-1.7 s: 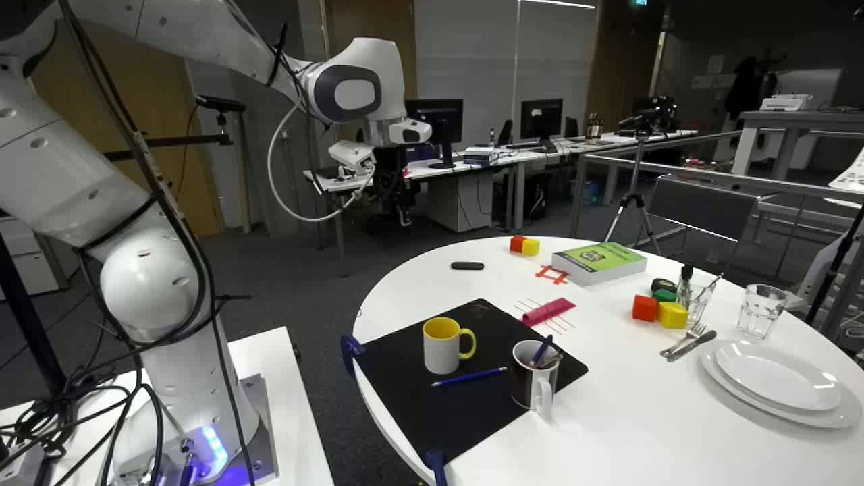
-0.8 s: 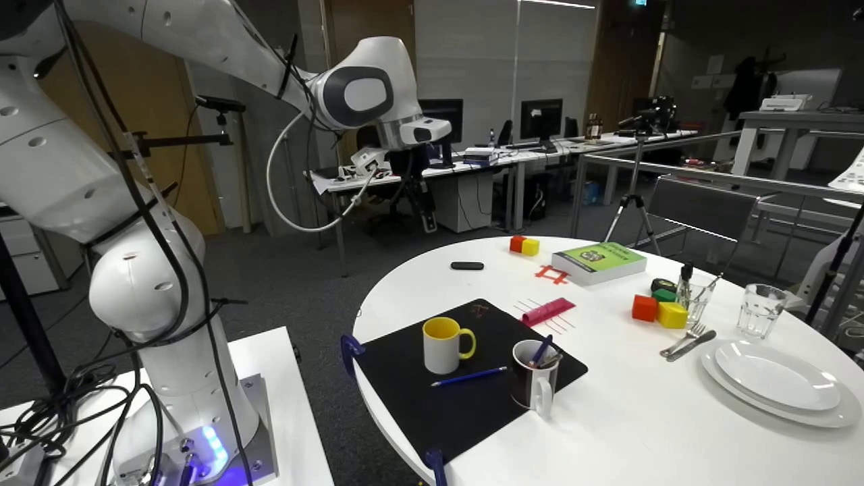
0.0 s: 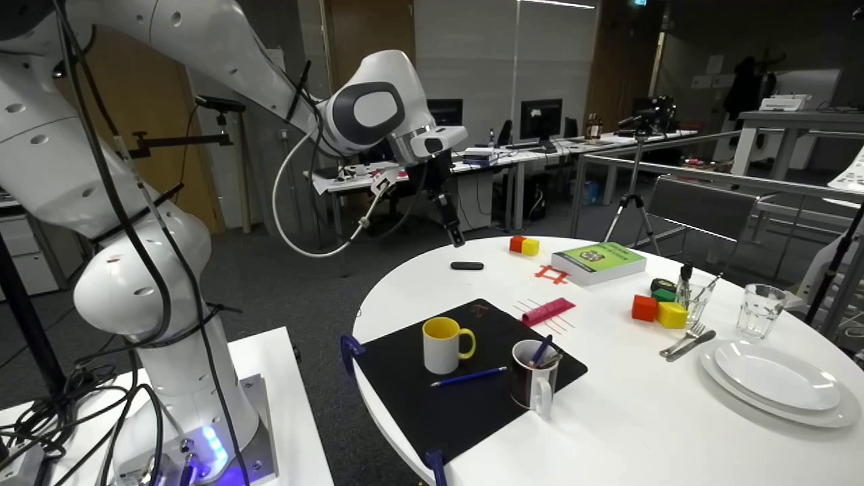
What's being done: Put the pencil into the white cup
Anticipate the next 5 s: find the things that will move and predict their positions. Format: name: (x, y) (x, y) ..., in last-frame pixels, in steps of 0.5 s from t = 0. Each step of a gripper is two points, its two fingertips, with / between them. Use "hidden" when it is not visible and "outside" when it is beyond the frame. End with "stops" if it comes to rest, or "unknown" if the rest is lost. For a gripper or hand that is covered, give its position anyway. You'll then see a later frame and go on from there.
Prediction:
gripper: (463, 245)/(454, 233) (448, 271)/(450, 256) (456, 305)/(464, 287) (455, 302)/(463, 284) (462, 314)/(471, 292) (458, 334)/(468, 308) (456, 335)/(466, 310) (455, 359)/(467, 334) (465, 369)/(478, 342) (471, 377)/(484, 351) (471, 381)/(485, 356)

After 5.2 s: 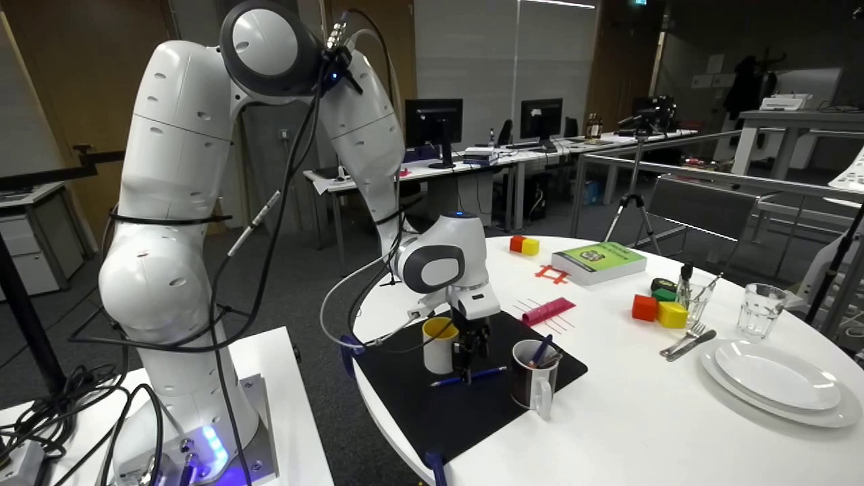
blue pencil: (470, 377) (470, 377) (470, 377) (470, 377) (470, 377) (472, 381) (477, 379) (478, 380) (481, 380) (485, 375) (490, 358)
dark mug with pens: (536, 377) (536, 377) (536, 377) (536, 377) (536, 377) (536, 377) (540, 381) (543, 382) (548, 383) stops
gripper: (469, 381)/(484, 357) (465, 381)/(480, 357) (467, 382)/(482, 357) (466, 385)/(481, 360) (465, 391)/(481, 367) (473, 389)/(482, 376) (480, 382)/(481, 379) (481, 382)/(482, 380) (485, 384)/(485, 382) (491, 375)/(492, 373) (494, 357)/(495, 356)

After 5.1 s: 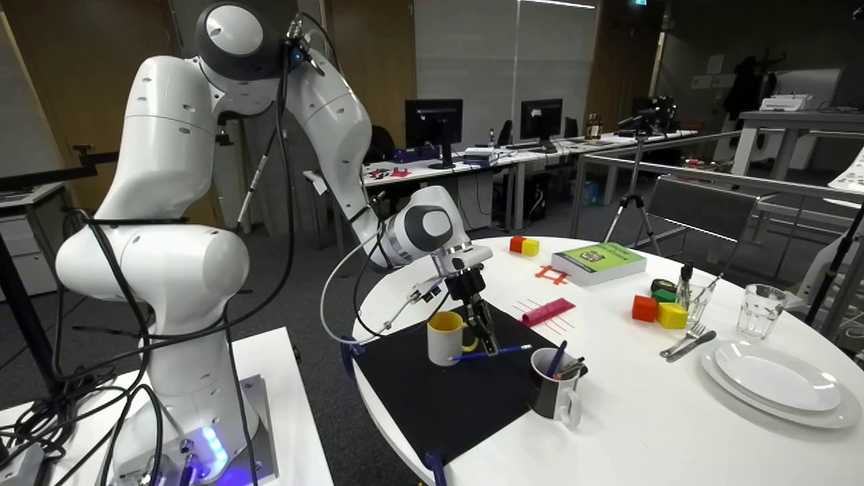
blue pencil: (491, 352) (490, 335) (485, 317) (480, 309) (479, 310) (477, 310) (469, 309) (459, 310) (450, 322) (443, 332) (443, 332)
gripper: (495, 352)/(495, 351) (496, 334)/(496, 333) (488, 315)/(489, 314) (483, 307)/(483, 306) (481, 310)/(482, 308) (480, 309)/(481, 308) (472, 307)/(473, 305) (461, 307)/(461, 306) (453, 310)/(456, 302) (450, 305)/(456, 291) (453, 301)/(457, 289)

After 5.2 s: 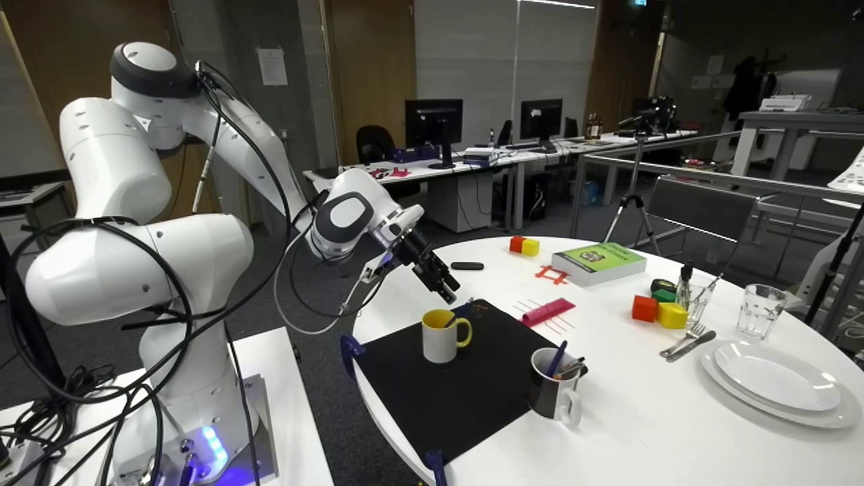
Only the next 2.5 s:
gripper: (455, 299)/(458, 288) (466, 298)/(461, 289) (471, 310)/(459, 299) (461, 328)/(444, 312) (448, 334)/(429, 315) (449, 333)/(429, 314)

